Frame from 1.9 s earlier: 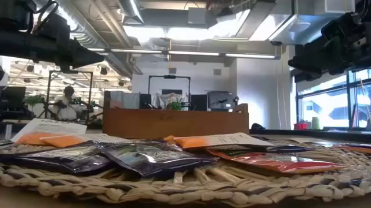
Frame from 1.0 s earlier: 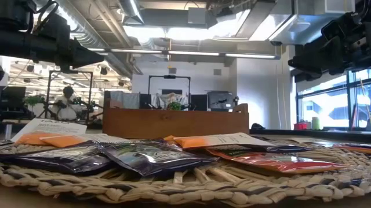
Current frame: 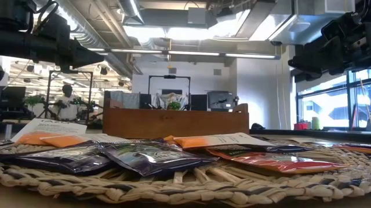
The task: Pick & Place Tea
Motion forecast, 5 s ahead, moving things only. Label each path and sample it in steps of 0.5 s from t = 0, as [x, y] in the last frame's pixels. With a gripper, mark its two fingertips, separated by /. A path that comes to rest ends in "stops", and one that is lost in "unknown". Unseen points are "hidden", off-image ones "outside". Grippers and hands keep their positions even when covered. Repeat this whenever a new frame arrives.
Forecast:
robot's left gripper: [103, 59]/[103, 59] [103, 59]/[103, 59] [103, 59]/[103, 59] [103, 59]/[103, 59] [103, 60]/[103, 59] [104, 53]/[104, 53] [104, 48]/[104, 48] [104, 49]/[104, 47] [104, 45]/[102, 38] [113, 41]/[109, 32] [93, 74]/[94, 64]
robot's right gripper: [292, 60]/[288, 64] [292, 60]/[288, 64] [292, 60]/[288, 64] [291, 58]/[287, 63] [289, 56]/[286, 62] [291, 55]/[287, 60] [289, 55]/[282, 66] [289, 58]/[283, 69] stops

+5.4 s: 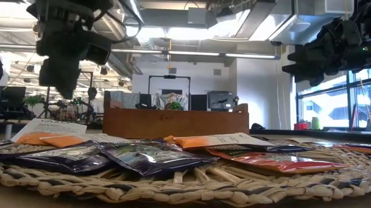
white and orange Tazo tea packet: [49, 133] [49, 133] [49, 133] [49, 133] [49, 133] [49, 133] [49, 133] [49, 133] [47, 133] [45, 133] [55, 108]
white and orange Tazo tea packet: [86, 140] [86, 140] [86, 140] [86, 140] [86, 140] [86, 140] [86, 140] [86, 140] [85, 141] [84, 141] [89, 133]
robot's left gripper: [69, 101]/[72, 92] [57, 126]/[62, 120] [73, 98]/[73, 88] [69, 114]/[72, 101] [66, 121]/[69, 109] [66, 122]/[70, 110] [64, 121]/[68, 109] [64, 127]/[68, 115] [61, 126]/[65, 112] [55, 134]/[57, 126] [62, 101]/[62, 100]

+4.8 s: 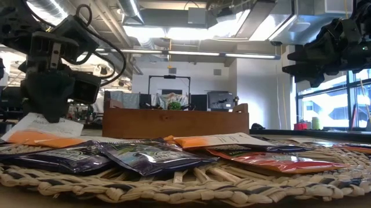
white and orange Tazo tea packet: [43, 131] [73, 73] [142, 13] [145, 76] [138, 95] [135, 96] [137, 102] [137, 112] [139, 117] stops
white and orange Tazo tea packet: [82, 142] [99, 118] [88, 143] stops
robot's left gripper: [55, 124]/[56, 121] [82, 63]/[82, 62] [134, 13]/[134, 13] [142, 68]/[142, 68] [138, 83]/[138, 83] [137, 83]/[137, 83] [137, 87]/[137, 86] [139, 90]/[138, 87] [157, 63]/[157, 59] [178, 32]/[177, 25] [175, 42]/[174, 36]

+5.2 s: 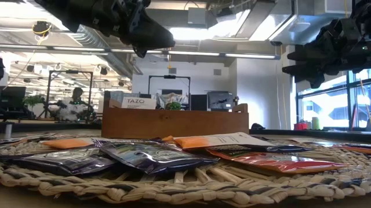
robot's left gripper: [174, 43]/[173, 37] [170, 56]/[172, 53] [169, 63]/[170, 62] [166, 72]/[166, 72] [165, 75]/[165, 75] [176, 101]/[176, 101] [172, 123]/[172, 123] [167, 128]/[167, 128] [167, 133]/[167, 133] [169, 136]/[169, 136] [168, 137]/[168, 137]
robot's right gripper: [286, 58]/[282, 70] [286, 58]/[282, 70] [284, 47]/[281, 62] [278, 55]/[277, 67] [258, 52]/[261, 63] [221, 73]/[228, 82] [205, 105]/[213, 112] [189, 118]/[198, 124] [188, 119]/[197, 125] [188, 120]/[198, 126] [186, 127]/[195, 134]

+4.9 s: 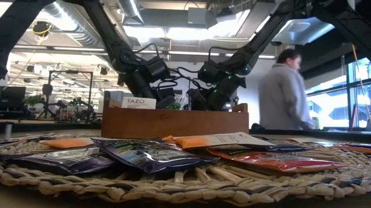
white and orange Tazo tea packet: hidden hidden hidden hidden hidden [185, 86] [171, 63] [154, 31] [148, 19] [142, 12] [138, 7]
robot's left gripper: [168, 137]/[168, 137] [168, 137]/[168, 137] [169, 136]/[169, 136] [168, 130]/[168, 130] [169, 80]/[169, 80] [169, 65]/[169, 65] [159, 53]/[159, 53] [150, 30]/[150, 29] [150, 26]/[142, 12] [144, 19]/[136, 5] [145, 12]/[141, 5]
robot's right gripper: [187, 128]/[197, 135] [183, 126]/[190, 132] [186, 127]/[189, 130] [188, 128]/[189, 129] [191, 105]/[191, 105] [197, 89]/[196, 89] [181, 60]/[181, 60] [165, 30]/[165, 29] [161, 19]/[160, 18] [153, 11]/[153, 10] [153, 13]/[153, 13]

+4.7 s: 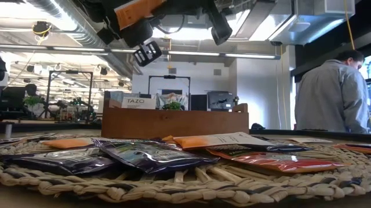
white and orange Tazo tea packet: [140, 10] [137, 5] [144, 23] [161, 37] [168, 49] [166, 55] [166, 53] [166, 50] [167, 52] [165, 50] [146, 68]
robot's left gripper: [143, 17]/[136, 4] [144, 10]/[142, 8] [140, 13]/[140, 13] [171, 38]/[171, 38] [162, 44]/[162, 44] [161, 50]/[161, 50] [161, 49]/[161, 49] [161, 46]/[161, 46] [159, 49]/[159, 47] [137, 39]/[137, 34] [132, 47]/[132, 43]
robot's right gripper: [153, 14]/[153, 13] [153, 14]/[153, 13] [163, 9]/outside [199, 8]/[195, 10] [183, 29]/[184, 32] [171, 39]/[173, 44] [173, 38]/[173, 43] [173, 40]/[173, 41] [174, 42]/[174, 42] [173, 41]/[173, 41] [151, 54]/[151, 54]

